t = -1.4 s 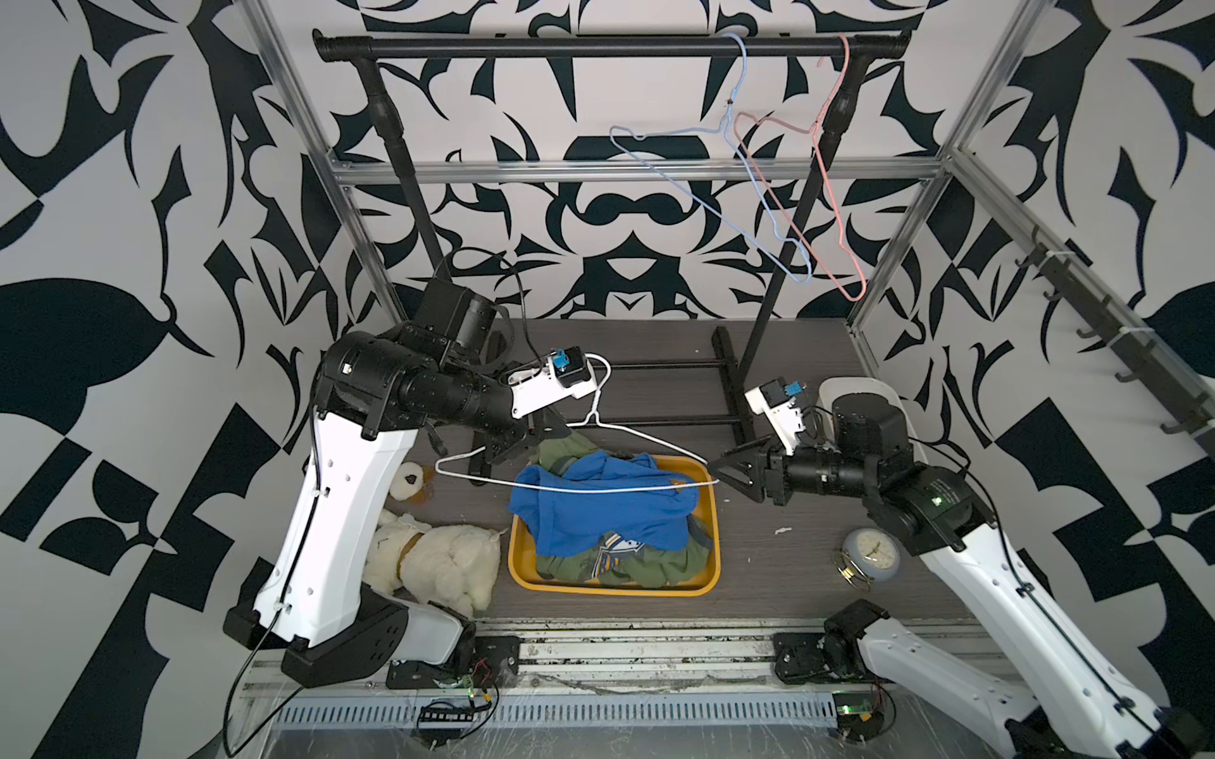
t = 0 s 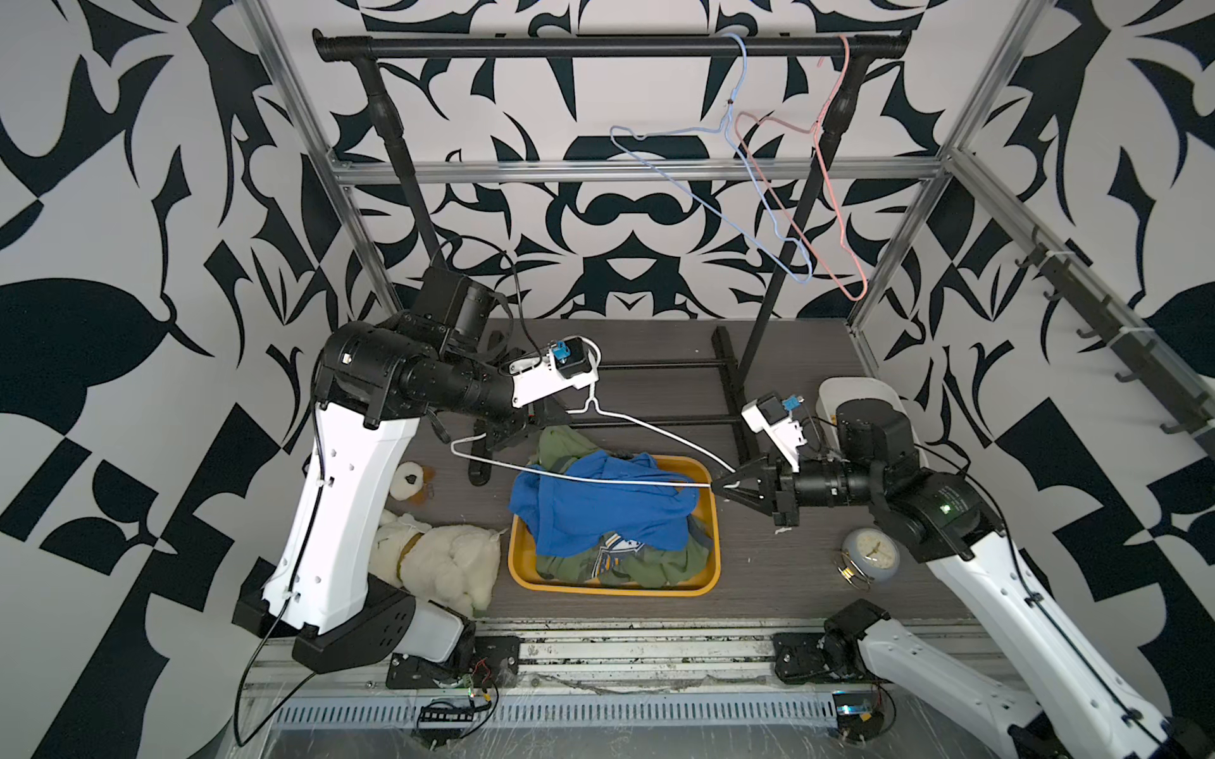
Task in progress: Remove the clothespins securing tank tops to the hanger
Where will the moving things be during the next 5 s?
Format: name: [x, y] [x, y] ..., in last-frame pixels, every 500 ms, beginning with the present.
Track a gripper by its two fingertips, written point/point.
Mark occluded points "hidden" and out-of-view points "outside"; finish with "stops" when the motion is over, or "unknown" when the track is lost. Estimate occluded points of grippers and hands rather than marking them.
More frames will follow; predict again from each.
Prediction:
white wire hanger: [590, 429] [616, 395] [642, 362] [653, 255] [648, 163] [628, 146] [618, 163] stops
left gripper: [568, 410]/[562, 421] [560, 375]/[554, 390] [552, 341]/[546, 359] [548, 340]/[543, 361] [547, 357]/[540, 377] [547, 374]/[539, 393] [532, 365]/[526, 385] [495, 344]/[493, 365] [487, 372]/[488, 389] [485, 412]/[490, 425] [484, 452]/[492, 461]
right gripper: [714, 480]/[716, 490] [722, 460]/[723, 471] [729, 440]/[731, 452] [727, 359]/[726, 370] [713, 280]/[710, 290] [687, 255]/[683, 265] [674, 271]/[671, 282] [679, 284]/[677, 298] [701, 324]/[698, 339] [728, 372]/[724, 385] [756, 419]/[750, 431]

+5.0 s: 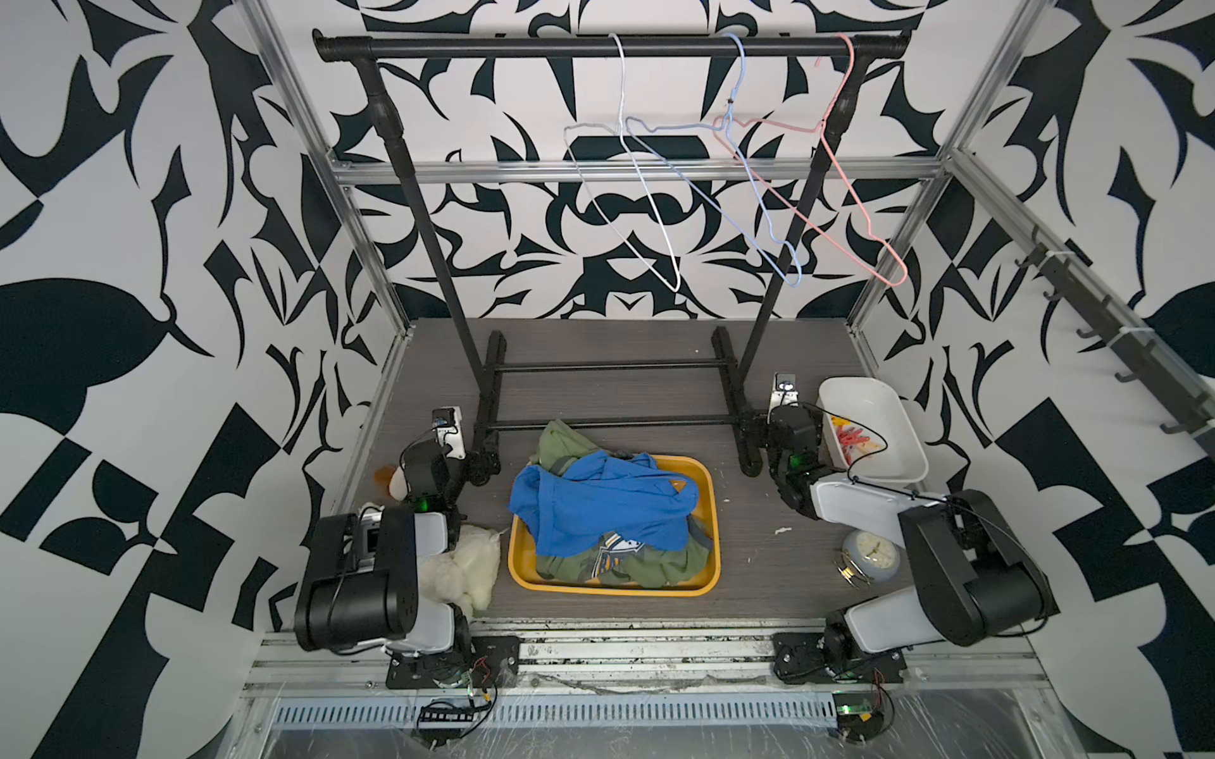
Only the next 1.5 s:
right gripper: [756, 419]/[750, 431] [760, 427]/[754, 439] [764, 435]/[759, 447] [769, 442]/[763, 455]

